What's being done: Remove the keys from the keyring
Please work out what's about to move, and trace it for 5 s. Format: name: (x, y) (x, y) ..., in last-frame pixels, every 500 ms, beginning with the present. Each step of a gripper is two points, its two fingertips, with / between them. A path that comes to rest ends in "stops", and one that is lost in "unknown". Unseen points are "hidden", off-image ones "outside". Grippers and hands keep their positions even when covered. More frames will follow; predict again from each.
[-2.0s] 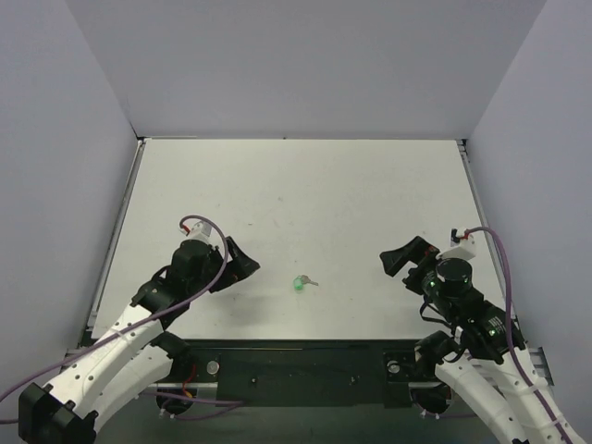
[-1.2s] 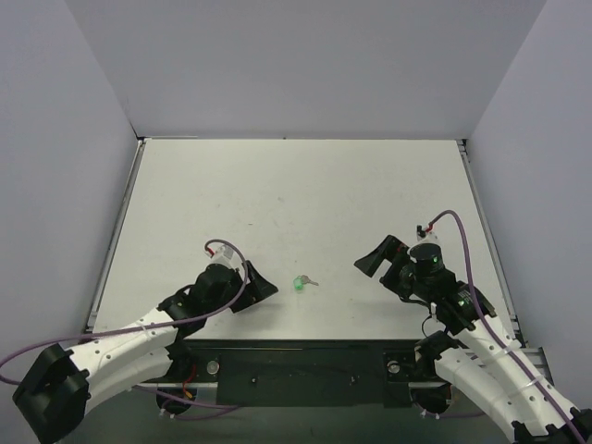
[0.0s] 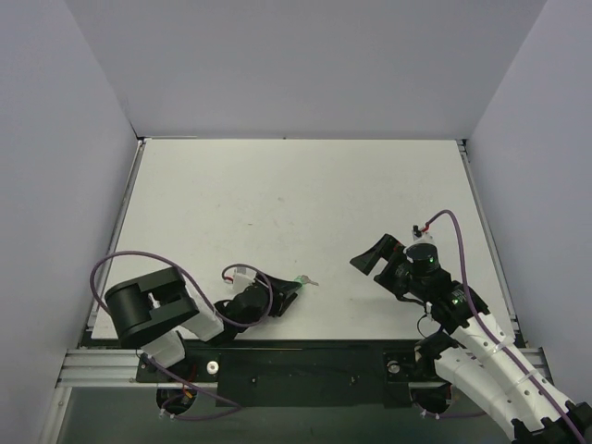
keyring with metal key and green tag: (303, 282) (303, 282) (306, 281) (306, 281) hidden (306, 281) (302, 282) (290, 279) (292, 234) (319, 229) (344, 233)
robot's left gripper: (294, 294)/(299, 283) (296, 287)/(297, 277) (301, 287)/(301, 275) (306, 292)/(309, 277) (307, 292)/(310, 279) (300, 286)/(303, 276) (296, 283)/(297, 282) (287, 278)/(287, 278) (292, 235)/(292, 235) (317, 226)/(317, 226) (342, 233)/(342, 233)
robot's right gripper: (353, 261)/(373, 275) (353, 261)/(374, 275) (354, 262)/(374, 276) (354, 262)/(375, 276) (355, 264)/(375, 278) (355, 262)/(376, 276) (355, 263)/(376, 277) (354, 260)/(374, 274) (334, 243)/(344, 251) (342, 226)/(339, 217) (373, 229)/(364, 207)

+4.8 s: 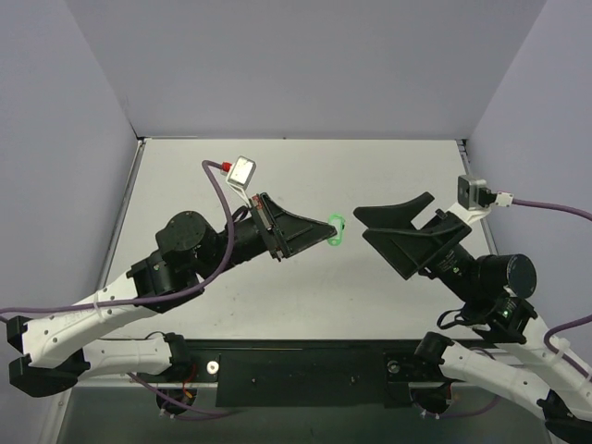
keyring with metal key and green tag: (336, 230) (360, 238) (365, 238) (358, 237) (353, 238) (354, 238) (355, 238) (357, 238) (357, 238) (358, 240) (348, 249)
robot's left gripper: (334, 228)/(334, 228) (362, 239)/(362, 239) (361, 231)/(361, 231) (354, 238)/(354, 238) (349, 237)/(349, 237) (350, 236)/(350, 236) (352, 236)/(352, 236) (354, 237)/(354, 237) (355, 239)/(355, 239) stops
robot's right gripper: (363, 226)/(355, 207) (369, 234)/(362, 215) (378, 240)/(371, 221) (368, 240)/(363, 223) (358, 241)/(356, 228) (355, 237)/(353, 225) (354, 237)/(353, 227) (353, 236)/(353, 227) (353, 234)/(353, 226) (354, 230)/(354, 230) (357, 232)/(357, 232)

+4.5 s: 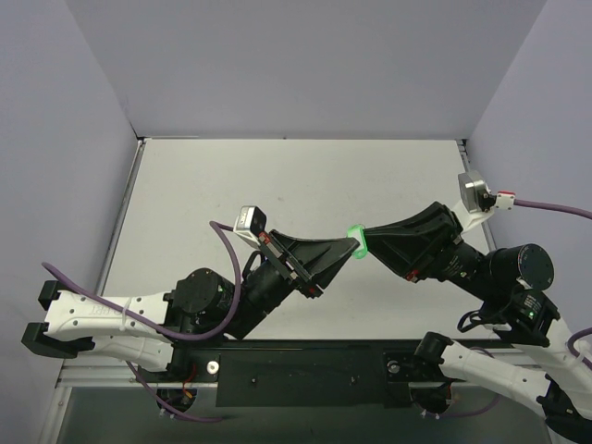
keyring with metal key and green tag: (358, 241) (347, 250) (337, 259) (322, 286) (309, 323) (310, 325) (310, 326) stops
robot's left gripper: (355, 241)/(355, 241) (354, 244)/(353, 241) (303, 257)/(296, 244) (266, 259)/(275, 263) (287, 290)/(292, 319) (298, 303)/(300, 335) (298, 304)/(299, 335) (312, 315)/(315, 335) (302, 310)/(303, 328) (307, 315)/(310, 332) (309, 319)/(310, 329)
robot's right gripper: (355, 230)/(355, 230) (356, 232)/(356, 232) (354, 234)/(354, 234) (320, 283)/(320, 283) (308, 318)/(308, 318) (310, 319)/(310, 319) (307, 321)/(307, 321) stops

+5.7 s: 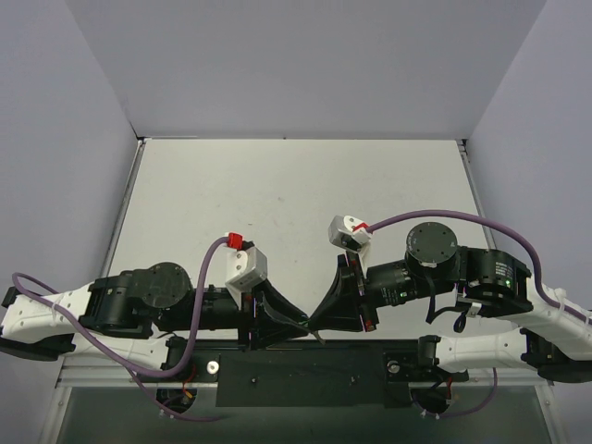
keyring with metal key and green tag: (309, 329) (303, 333) (309, 317) (319, 297) (321, 278) (317, 271) (318, 272) (320, 272) (322, 273) stops
robot's left gripper: (307, 318)/(309, 331) (306, 326)/(306, 326) (310, 314)/(310, 314) (317, 284)/(317, 284) (318, 270)/(318, 270) (313, 260)/(313, 260) (315, 260)/(315, 260) (316, 261)/(316, 261) (321, 264)/(321, 264) stops
robot's right gripper: (307, 322)/(307, 322) (306, 323)/(306, 323) (314, 313)/(316, 297) (333, 271)/(336, 262) (327, 262)/(330, 254) (318, 262)/(321, 253) (315, 263)/(316, 256) (318, 257)/(318, 253) stops

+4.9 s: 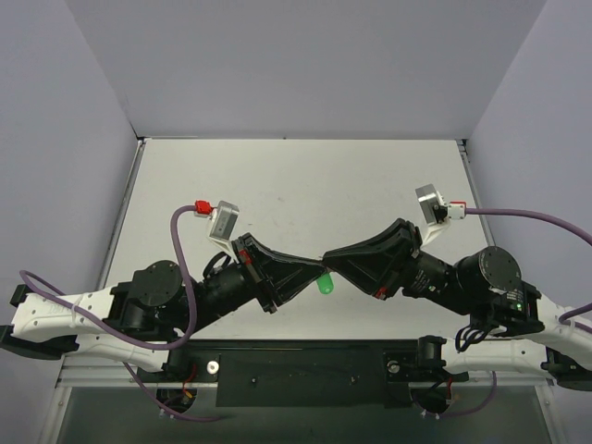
keyring with metal key and green tag: (327, 276) (323, 269) (324, 274) (329, 279) (326, 288) (322, 294) (322, 295) (323, 299) (325, 308) (321, 317) (320, 330)
robot's left gripper: (324, 266)/(324, 266) (319, 264)/(328, 275) (286, 261)/(293, 276) (317, 283)/(321, 295) (312, 277)/(315, 289) (313, 277)/(315, 283) (315, 280)/(315, 280) (316, 284)/(316, 284) (317, 297)/(317, 297) (316, 307)/(316, 307) (315, 319)/(315, 319)
robot's right gripper: (321, 254)/(321, 254) (319, 258)/(319, 258) (329, 260)/(329, 260) (328, 268)/(328, 268) (324, 276)/(324, 276) (320, 281)/(320, 281) (320, 281)/(320, 281) (320, 285)/(320, 285) (321, 297)/(321, 297) (318, 306)/(318, 306) (313, 317)/(313, 317)

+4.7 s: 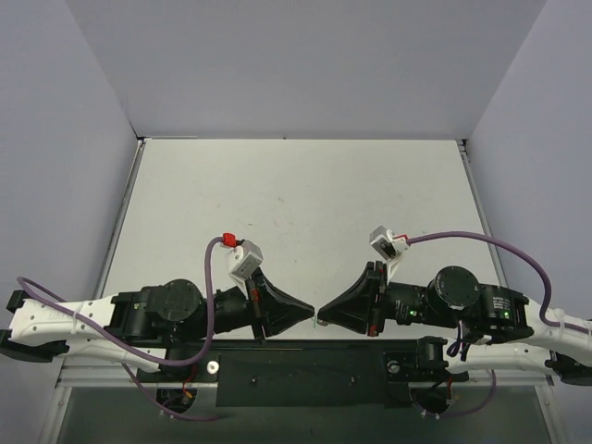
keyring with metal key and green tag: (319, 320) (321, 339) (322, 340) (319, 320) (315, 297) (326, 291) (324, 292) (322, 294) (321, 295) (319, 300) (317, 312)
robot's left gripper: (315, 312)/(315, 312) (319, 328)/(319, 328) (320, 334)/(320, 334) (303, 292)/(309, 312) (309, 282)/(310, 294) (301, 269)/(302, 286) (319, 282)/(321, 287) (316, 279)/(317, 287) (316, 282)/(316, 282) (315, 286)/(315, 286) (312, 298)/(312, 298)
robot's right gripper: (315, 311)/(315, 311) (314, 325)/(314, 325) (317, 331)/(317, 331) (318, 303)/(318, 303) (313, 280)/(313, 280) (323, 279)/(323, 279) (319, 279)/(319, 279) (319, 279)/(319, 279) (318, 279)/(318, 279) (317, 284)/(317, 284) (310, 297)/(310, 297)

